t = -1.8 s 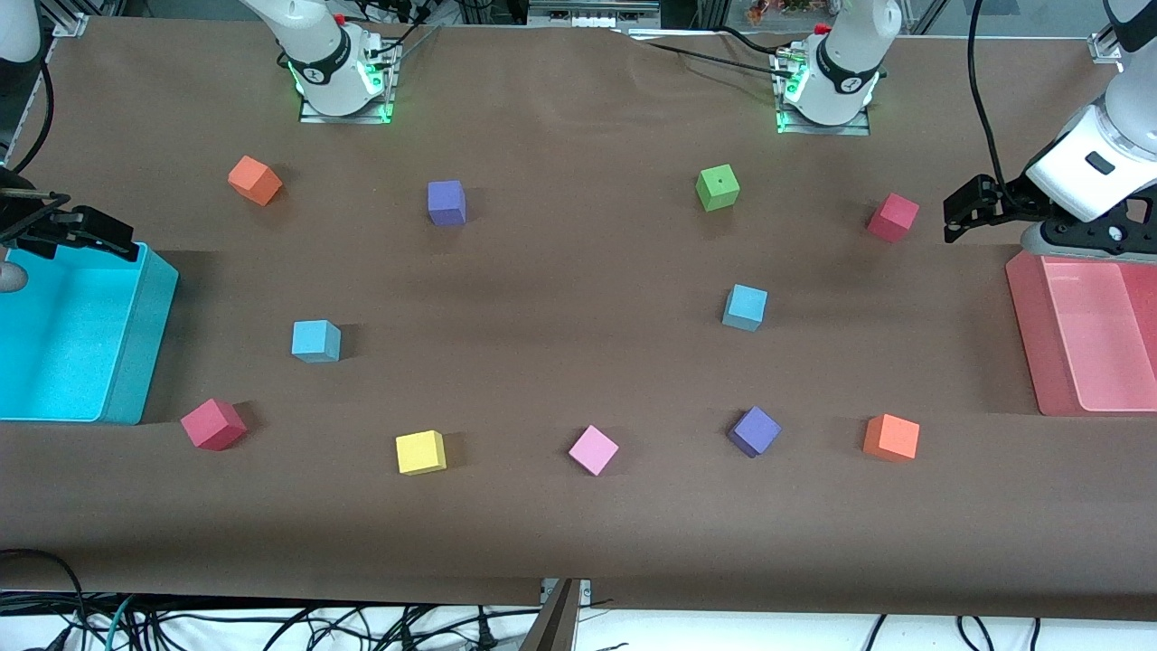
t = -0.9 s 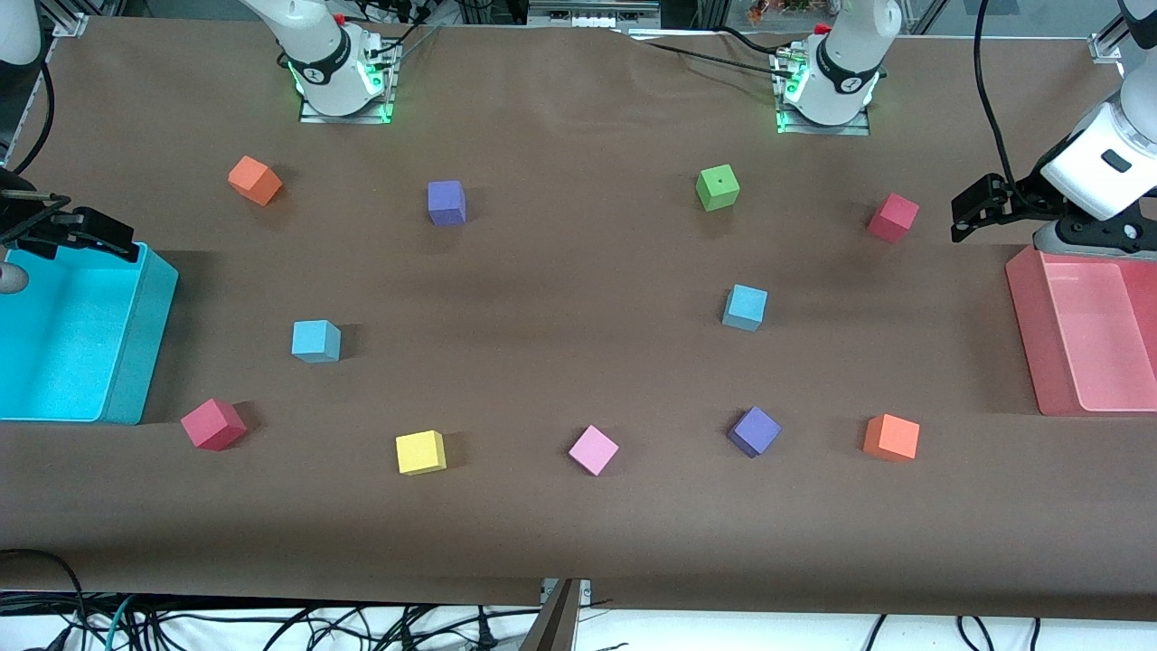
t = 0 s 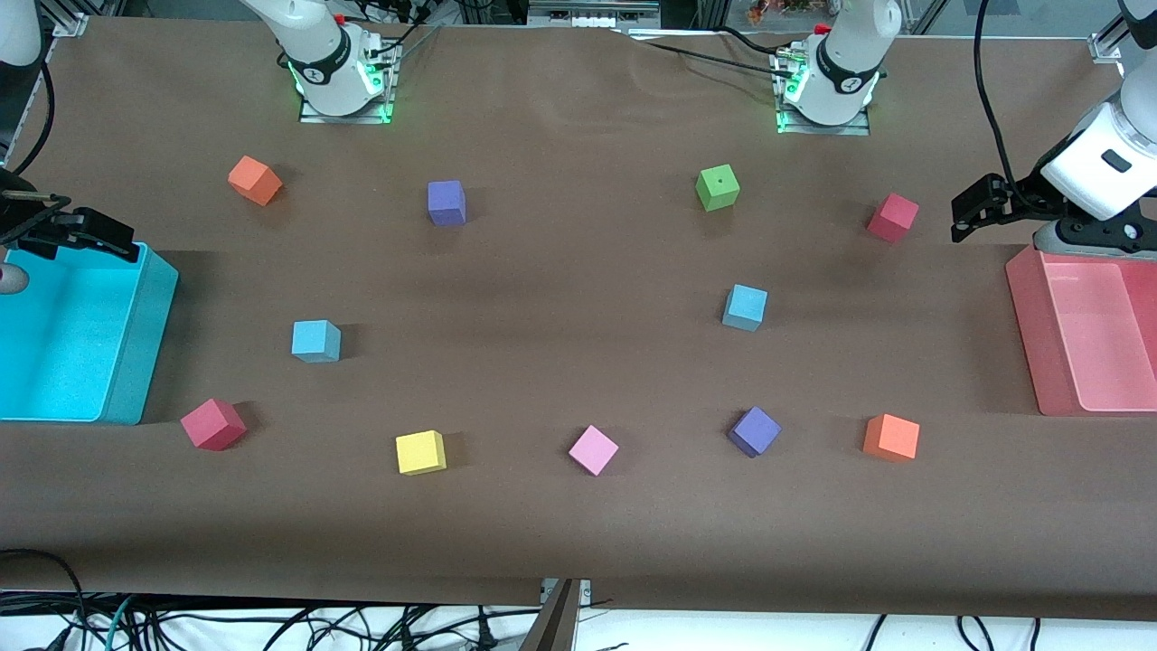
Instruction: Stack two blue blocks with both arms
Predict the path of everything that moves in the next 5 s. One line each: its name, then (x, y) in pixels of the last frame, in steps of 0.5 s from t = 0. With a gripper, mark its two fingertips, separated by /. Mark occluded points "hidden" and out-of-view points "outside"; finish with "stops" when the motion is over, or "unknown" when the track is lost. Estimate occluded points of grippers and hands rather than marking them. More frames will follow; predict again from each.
light blue block: (316, 340) (316, 340) (316, 340) (316, 340) (316, 340) (316, 340) (316, 340) (317, 340) (319, 341) (322, 342) (440, 329)
robot's right gripper: (58, 252)/(133, 256) (58, 253)/(133, 256) (60, 253)/(134, 257) (81, 264)/(152, 267) (91, 269)/(160, 272) (188, 320)/(246, 319) (252, 358)/(304, 356) (274, 358)/(323, 356) (287, 350)/(334, 347) (304, 348)/(332, 347) (399, 347)/(426, 347)

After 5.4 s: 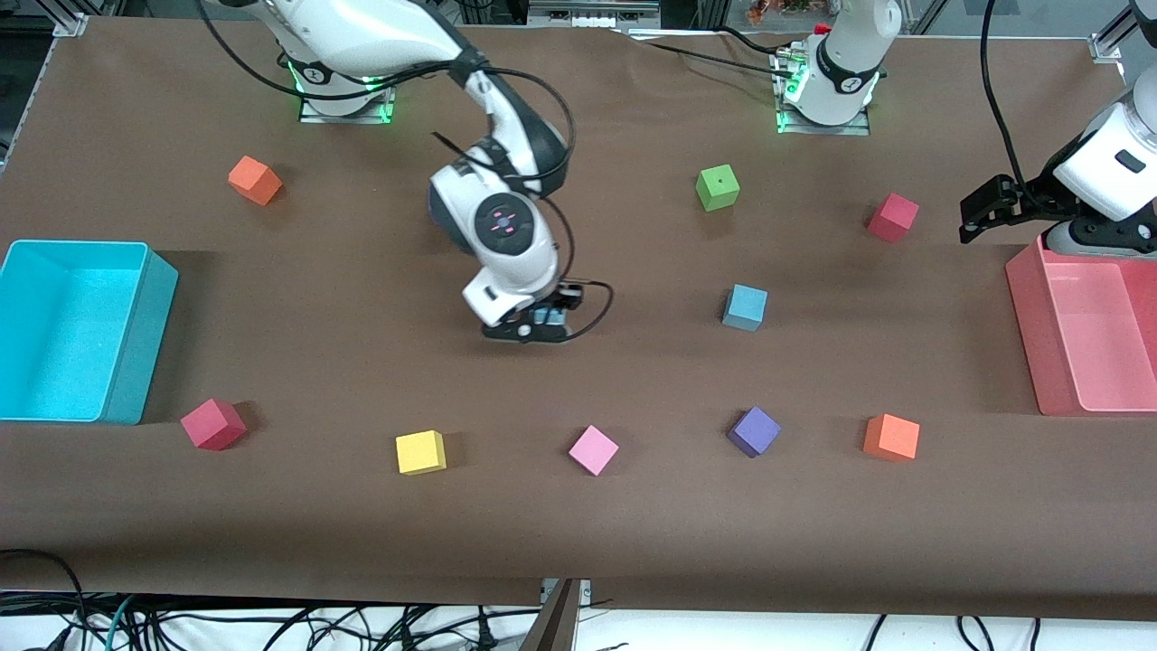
light blue block: (548, 318) (599, 299) stops
robot's left gripper: (964, 236)/(1040, 241) (964, 236)/(1040, 241) (964, 236)/(1040, 241) (964, 236)/(1040, 242) (963, 238)/(1038, 243) (954, 240)/(1027, 246) (911, 258)/(978, 267) (844, 278)/(904, 292) (791, 302)/(844, 317) (737, 298)/(783, 315) (732, 297)/(777, 313)
robot's right gripper: (527, 309)/(554, 311) (589, 296)/(614, 299) (586, 296)/(626, 301) (558, 319)/(609, 307) (487, 367)/(529, 328) (496, 385)/(520, 338) (520, 363)/(530, 315) (551, 335)/(552, 286) (562, 345)/(563, 299) (573, 341)/(574, 295) (584, 334)/(586, 289)

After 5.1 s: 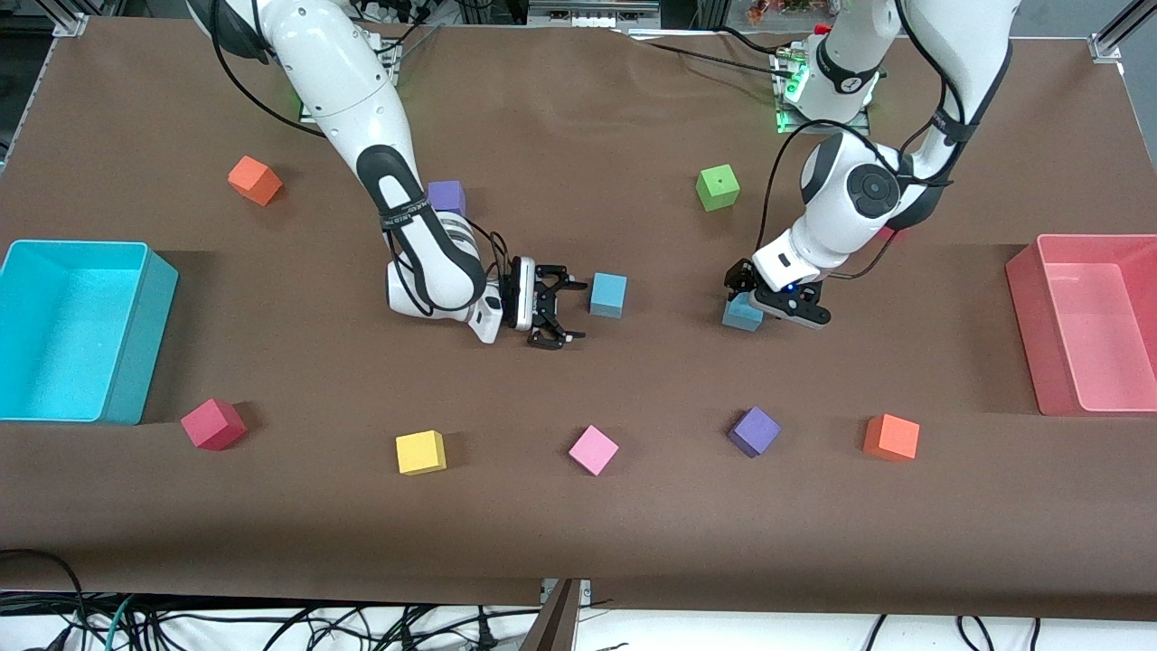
light blue block: (745, 307) (744, 308) (739, 305) (712, 286) (652, 270) (612, 279) stops
robot's left gripper: (731, 297)/(775, 313) (727, 301)/(762, 314) (731, 303)/(755, 312) (706, 282)/(735, 290) (645, 263)/(673, 271) (599, 268)/(627, 274) (595, 280)/(623, 285) (594, 281)/(621, 286) (584, 277)/(633, 285) (591, 264)/(643, 271) (633, 210)/(695, 213)

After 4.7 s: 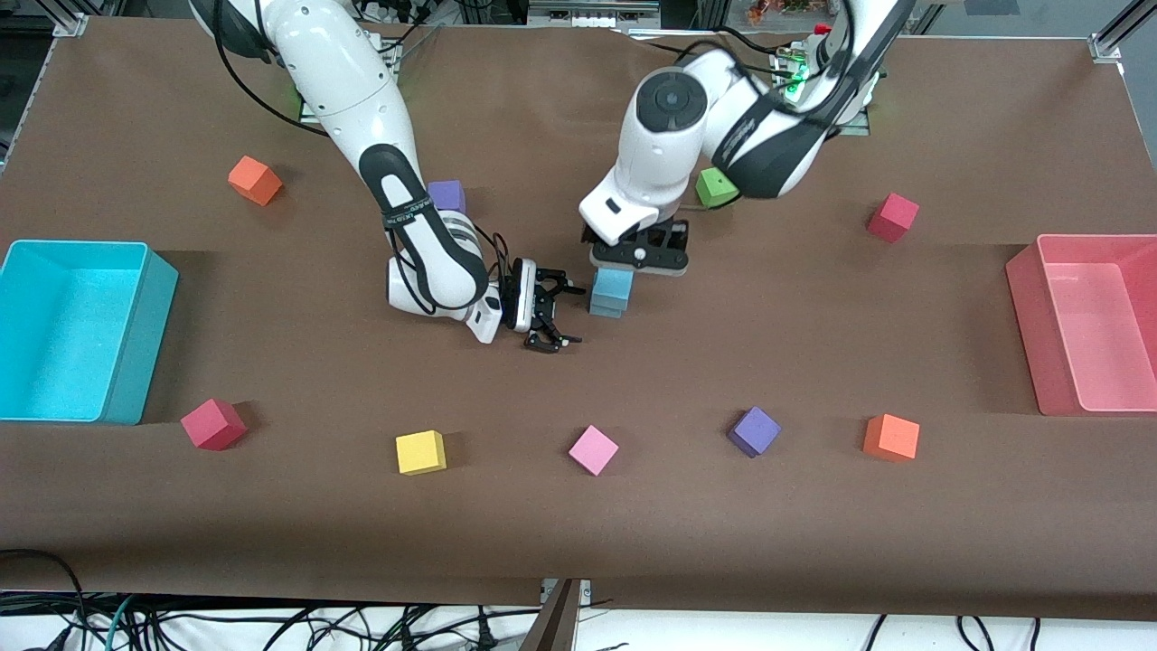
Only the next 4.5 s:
robot's left gripper: (601, 250)/(656, 256) (655, 206)/(721, 209) (765, 252)/(834, 261) (817, 275)/(885, 288) (893, 267)/(962, 275) (924, 240)/(994, 245) (933, 231)/(1005, 236) (924, 240)/(994, 246) (928, 251)/(998, 258) (938, 250)/(1009, 257)
robot's right gripper: (580, 339)/(584, 294) (574, 346)/(578, 302) (541, 372)/(546, 326) (509, 401)/(531, 356) (461, 404)/(501, 371) (358, 416)/(406, 390) (173, 412)/(231, 397) (42, 330)/(113, 316) (72, 255)/(139, 258) (97, 241)/(160, 250)

